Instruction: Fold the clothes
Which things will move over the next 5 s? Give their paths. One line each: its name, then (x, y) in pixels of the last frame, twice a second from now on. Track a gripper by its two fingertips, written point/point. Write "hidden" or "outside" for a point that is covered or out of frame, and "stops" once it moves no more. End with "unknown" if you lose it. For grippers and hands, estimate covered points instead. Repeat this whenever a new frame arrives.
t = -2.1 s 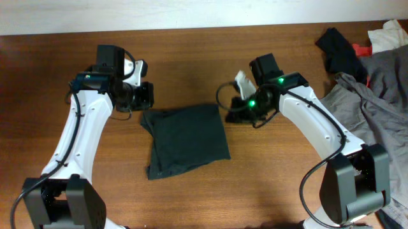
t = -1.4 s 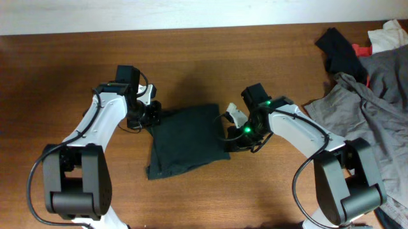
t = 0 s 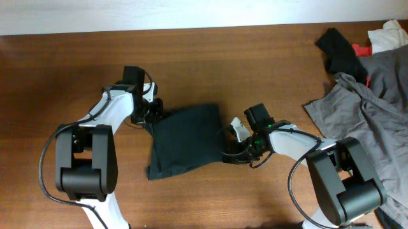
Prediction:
dark folded garment: (187, 140) (187, 140) (187, 140) (181, 135) (171, 127) (148, 115) (84, 115) (64, 120) stops
robot's left gripper: (159, 116)/(159, 116) (151, 105)/(152, 105) (142, 133)/(159, 130) (145, 143)/(165, 141) (159, 143)/(160, 142) (123, 118)/(124, 118) (57, 136)/(57, 135) (52, 150)/(55, 135) (47, 127)/(48, 125) (82, 144)/(82, 144) (75, 130)/(75, 130)
robot's right gripper: (224, 161)/(224, 161) (219, 160)/(226, 160) (226, 129)/(244, 131) (246, 123)/(273, 126) stops

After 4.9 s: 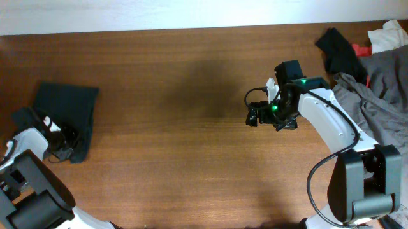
dark folded garment: (64, 120) (64, 120) (64, 120) (64, 120) (64, 120) (64, 120) (63, 118) (59, 109) (61, 105) stops
robot's left gripper: (83, 140)/(83, 140) (44, 117)/(44, 117) (36, 137)/(36, 137) (33, 143)/(33, 143) (23, 132)/(23, 132) (63, 141)/(63, 141) (69, 148)/(69, 148) (70, 133)/(70, 133) (76, 129)/(76, 129) (60, 110)/(60, 110) (82, 113)/(82, 113)

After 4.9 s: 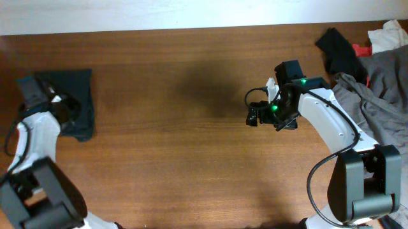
robot's left gripper: (75, 110)/(75, 110) (85, 122)/(85, 122) (79, 126)/(79, 126) (79, 126)/(79, 126) (74, 101)/(77, 99) (68, 110)/(93, 91) stops
robot's right gripper: (247, 122)/(274, 125) (247, 122)/(274, 125) (247, 122)/(274, 125) (247, 122)/(274, 125) (247, 122)/(274, 125) (247, 122)/(274, 125) (247, 122)/(274, 125) (247, 118)/(274, 119) (273, 115)/(309, 106) (330, 200)/(374, 176) (315, 190)/(356, 175)

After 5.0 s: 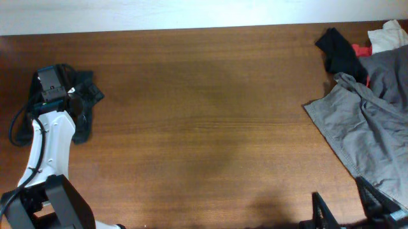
robot's left gripper: (68, 110)/(93, 91) (68, 110)/(93, 91) (68, 110)/(93, 91) (68, 110)/(93, 91) (68, 110)/(93, 91) (68, 110)/(93, 91) (68, 110)/(93, 91) (68, 110)/(93, 91) (68, 110)/(93, 91) (68, 110)/(93, 91) (49, 95)/(78, 73)
robot's right gripper: (315, 190)/(356, 175) (298, 146)/(338, 132) (289, 133)/(324, 128) (291, 133)/(325, 131) (295, 132)/(329, 131) (291, 135)/(324, 134) (287, 139)/(322, 136) stops

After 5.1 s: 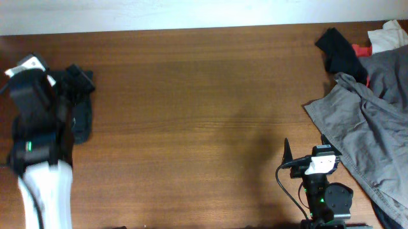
robot's left gripper: (44, 90)/(76, 68) (69, 124)/(106, 113) (102, 149)/(132, 141) (98, 145)/(127, 137) (95, 146)/(127, 140) (98, 148)/(133, 145) stops

